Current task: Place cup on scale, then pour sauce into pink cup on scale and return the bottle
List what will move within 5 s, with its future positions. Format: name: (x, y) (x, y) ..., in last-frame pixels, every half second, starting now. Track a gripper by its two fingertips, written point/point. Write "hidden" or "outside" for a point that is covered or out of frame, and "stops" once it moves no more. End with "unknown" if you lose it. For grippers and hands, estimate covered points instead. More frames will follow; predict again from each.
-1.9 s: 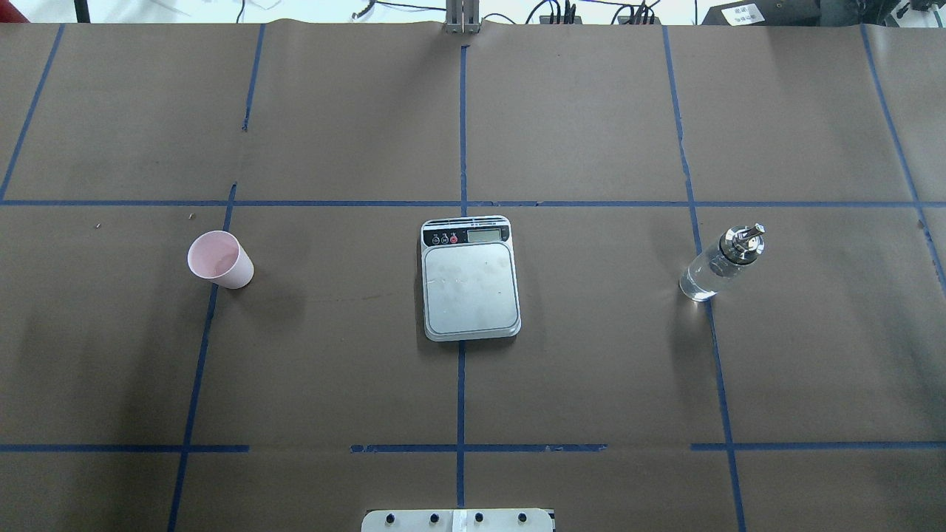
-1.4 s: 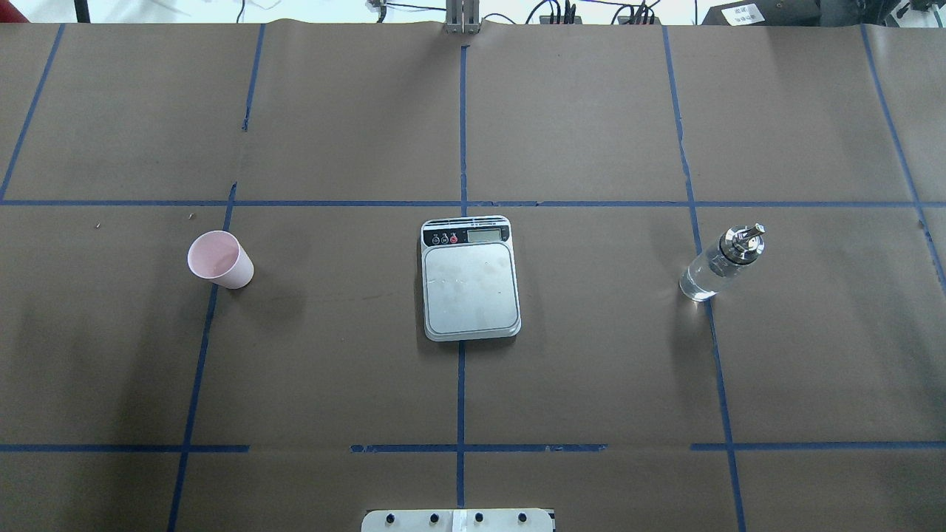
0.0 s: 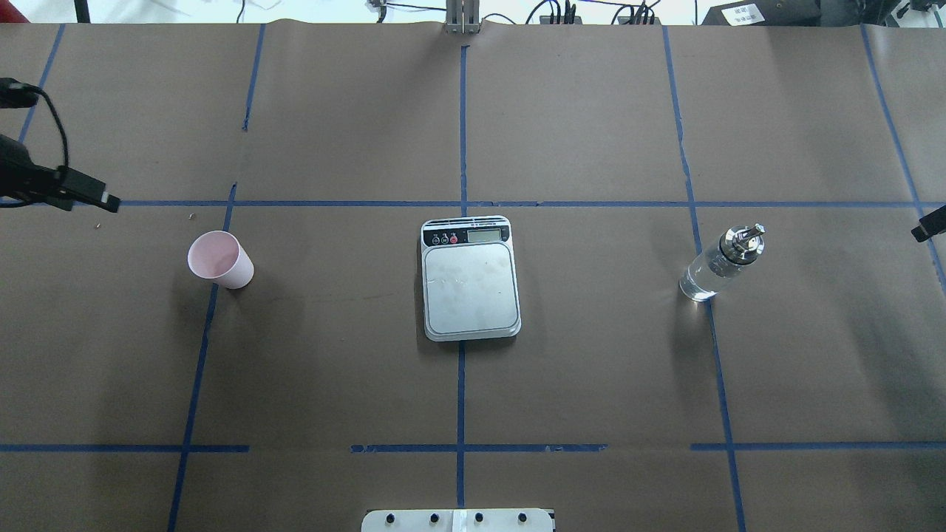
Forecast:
pink cup: (220, 259) (220, 259) (220, 259) (222, 259) (245, 261) (336, 255) (426, 250) (472, 249) (471, 254) stops
robot's left gripper: (79, 207)/(123, 209) (155, 233)/(202, 233) (168, 250)/(215, 252) (183, 264)/(214, 265) (210, 260)/(212, 260) (304, 227)/(306, 227) (425, 235)/(428, 235) (450, 250)/(452, 250) (448, 255)/(450, 255) (442, 258)/(446, 257) (427, 261)/(456, 255)
robot's right gripper: (918, 236)/outside (907, 241)/outside (907, 242)/outside (907, 242)/outside (906, 241)/outside (905, 239)/outside (903, 236)/outside (904, 236)/outside (902, 232)/outside stops

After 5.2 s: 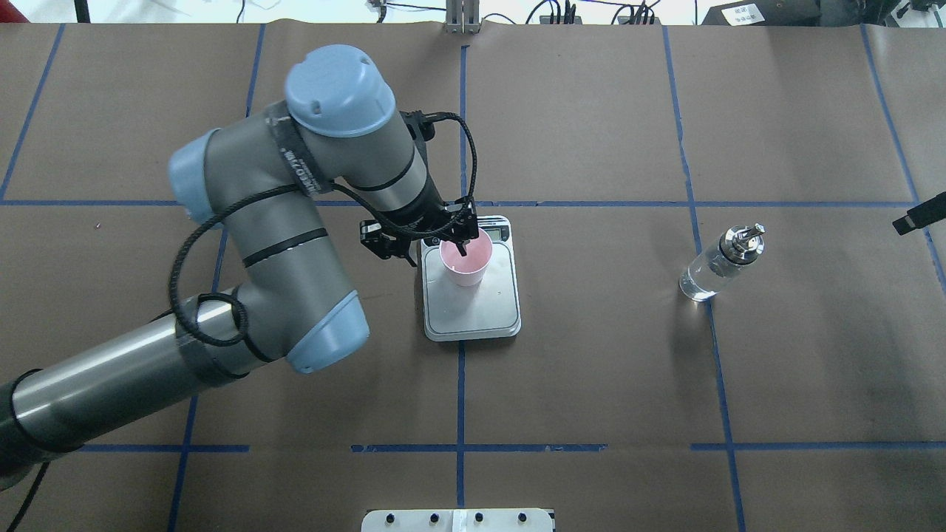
robot's left gripper: (421, 258)/(463, 249) (353, 236)/(400, 223) (292, 201)/(352, 184) (207, 180)/(269, 179) (142, 176)/(202, 189) (134, 172)/(194, 186) (131, 167)/(191, 181) stops
robot's right gripper: (899, 228)/(942, 211) (862, 250)/(903, 234) (788, 303)/(835, 293) (714, 335)/(767, 329) (714, 298)/(771, 295) (711, 286)/(769, 284) (700, 284)/(757, 282) (687, 284)/(744, 281) (692, 286)/(748, 284) (693, 284)/(749, 281) (683, 268)/(740, 265)

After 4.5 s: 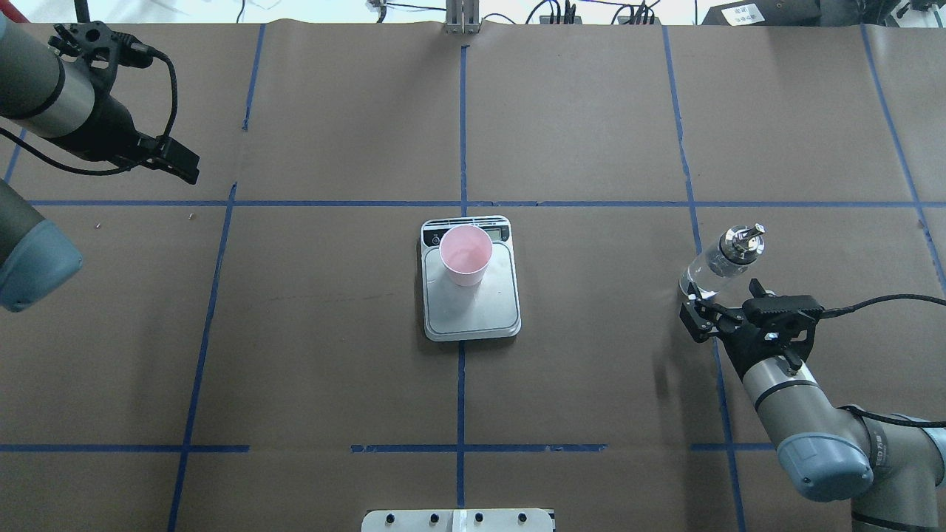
clear glass bottle with metal spout: (721, 263) (721, 263) (721, 263) (720, 262) (713, 257) (699, 241) (655, 209) (614, 196) (591, 200) (574, 207) (570, 217)
robot's left gripper: (133, 164)/(193, 177) (133, 164)/(193, 177) (133, 164)/(194, 176) (136, 162)/(196, 174) (137, 160)/(198, 172) (138, 160)/(199, 172) (137, 160)/(198, 172) (135, 160)/(196, 172) (125, 164)/(187, 177) (111, 173)/(169, 192) (99, 168)/(156, 190)
robot's right gripper: (693, 285)/(750, 282) (683, 269)/(740, 266) (682, 260)/(738, 257) (682, 261)/(735, 259) (678, 252)/(716, 250) (670, 232)/(709, 227) (631, 208)/(675, 199) (588, 206)/(630, 193) (583, 201)/(617, 180) (575, 208)/(598, 181) (576, 217)/(592, 190)

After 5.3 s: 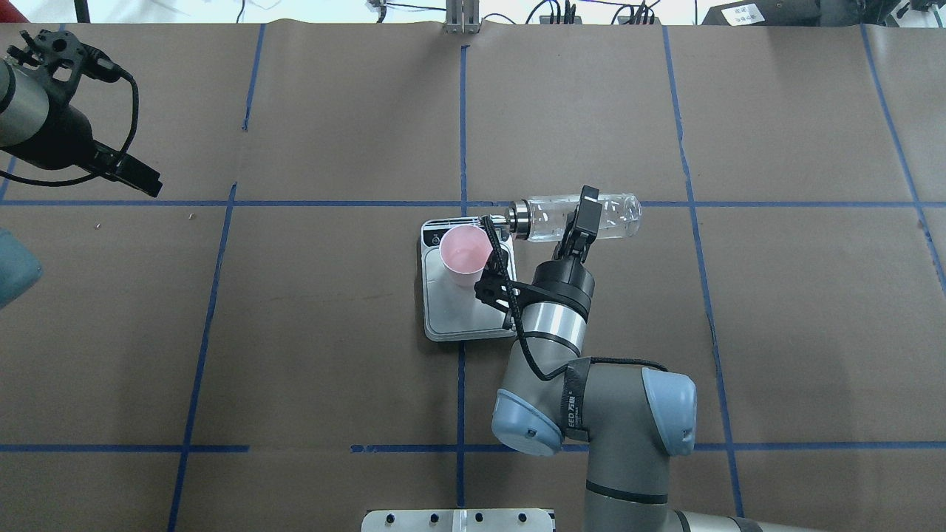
clear glass bottle with metal spout: (568, 217) (572, 212) (573, 206) (573, 202) (573, 198) (573, 193) (572, 191) (580, 194) (591, 202) (602, 212) (613, 223)
robot's right gripper: (576, 217)/(590, 190) (583, 211)/(594, 184) (586, 206)/(591, 177) (587, 199)/(588, 171) (588, 194)/(586, 166) (588, 190)/(582, 162) (588, 187)/(581, 159) (589, 186)/(589, 158) (584, 207)/(604, 182) (558, 221)/(597, 206) (593, 222)/(636, 215)

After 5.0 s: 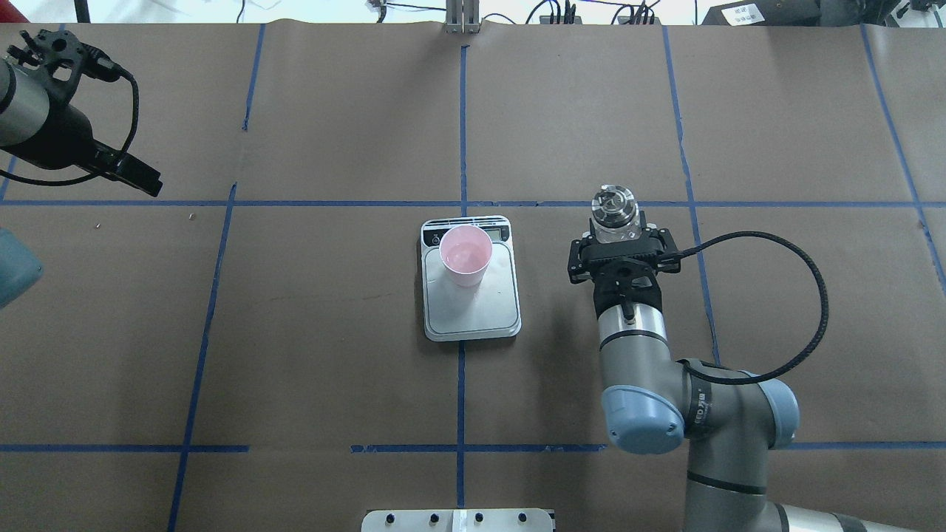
clear glass bottle with metal spout: (613, 223) (646, 233) (678, 242) (709, 251) stops
robot's right gripper: (597, 222)/(639, 216) (655, 230)/(697, 230) (678, 237)/(719, 238) (681, 243)/(720, 245) (681, 245)/(721, 248) (680, 246)/(720, 249) (674, 249)/(724, 252) (674, 255)/(730, 259) (681, 289)/(738, 289) (710, 315)/(769, 313) (738, 327)/(798, 321)

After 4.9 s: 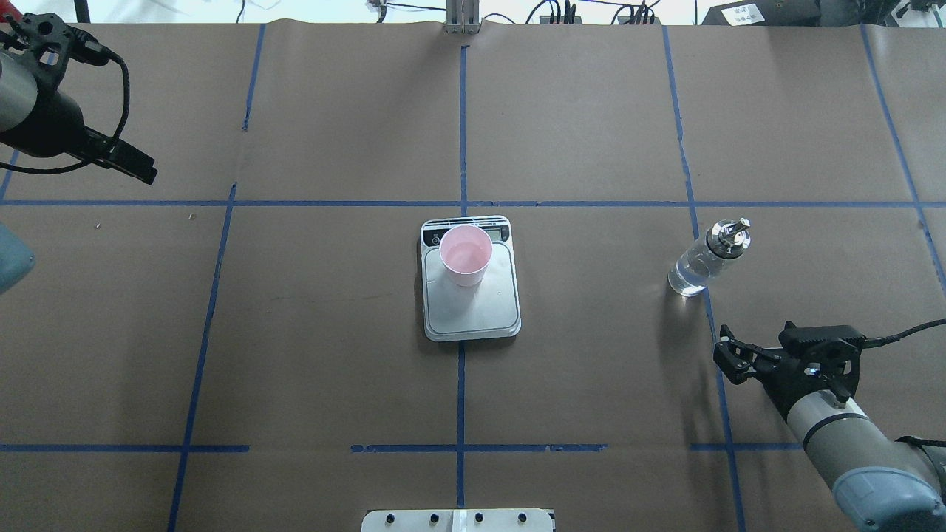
robot's left gripper: (91, 156)/(150, 177) (86, 154)/(146, 174) (20, 124)/(80, 146) outside outside outside outside outside outside outside outside
robot's right gripper: (731, 329)/(791, 324) (766, 303)/(827, 294) (828, 255)/(888, 240) (883, 171)/(943, 152) outside outside outside outside outside outside outside

